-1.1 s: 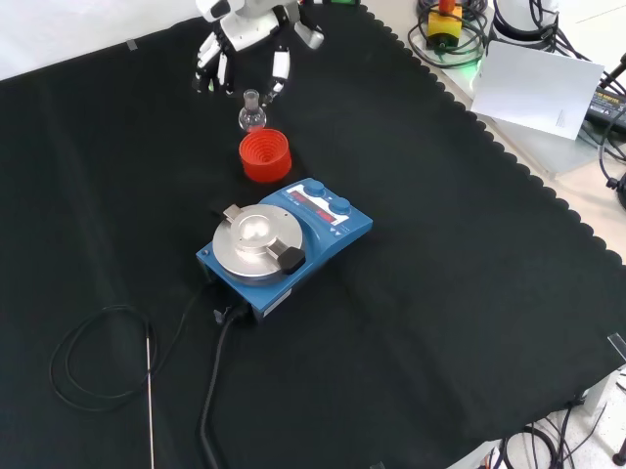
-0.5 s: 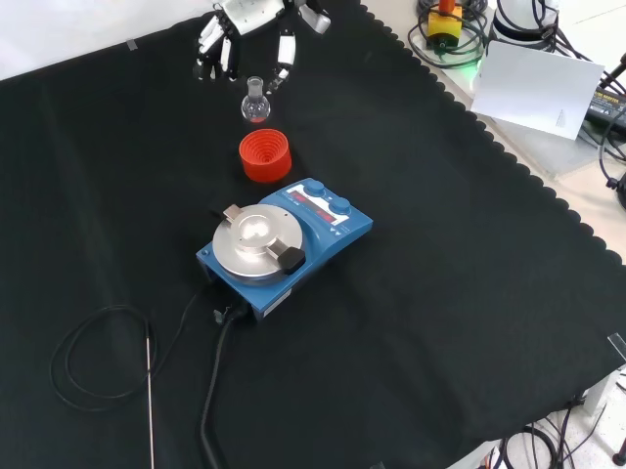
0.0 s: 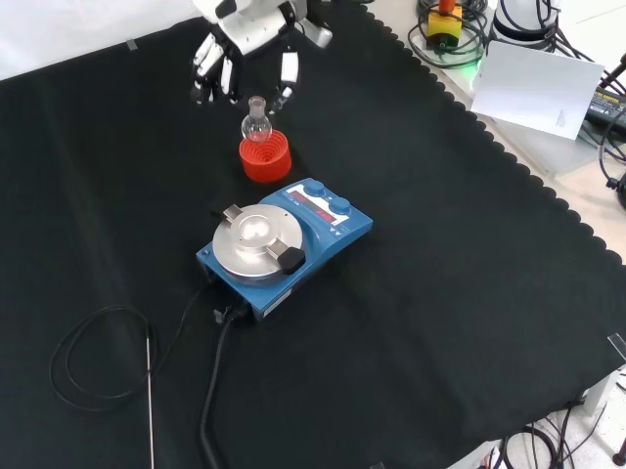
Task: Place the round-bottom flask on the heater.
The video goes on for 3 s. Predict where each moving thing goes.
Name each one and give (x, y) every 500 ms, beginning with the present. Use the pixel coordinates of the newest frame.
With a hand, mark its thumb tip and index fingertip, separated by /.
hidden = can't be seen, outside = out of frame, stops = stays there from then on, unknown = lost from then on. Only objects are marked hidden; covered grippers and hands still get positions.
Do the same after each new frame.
round-bottom glass flask: (256, 123) (253, 157) (252, 189) (256, 209) (254, 220) stops
white robot hand: (270, 112)/(237, 104) (268, 144)/(231, 139) (267, 175)/(231, 174) (270, 194)/(233, 195) (269, 204)/(231, 205) (266, 203)/(228, 204) (264, 201)/(226, 203)

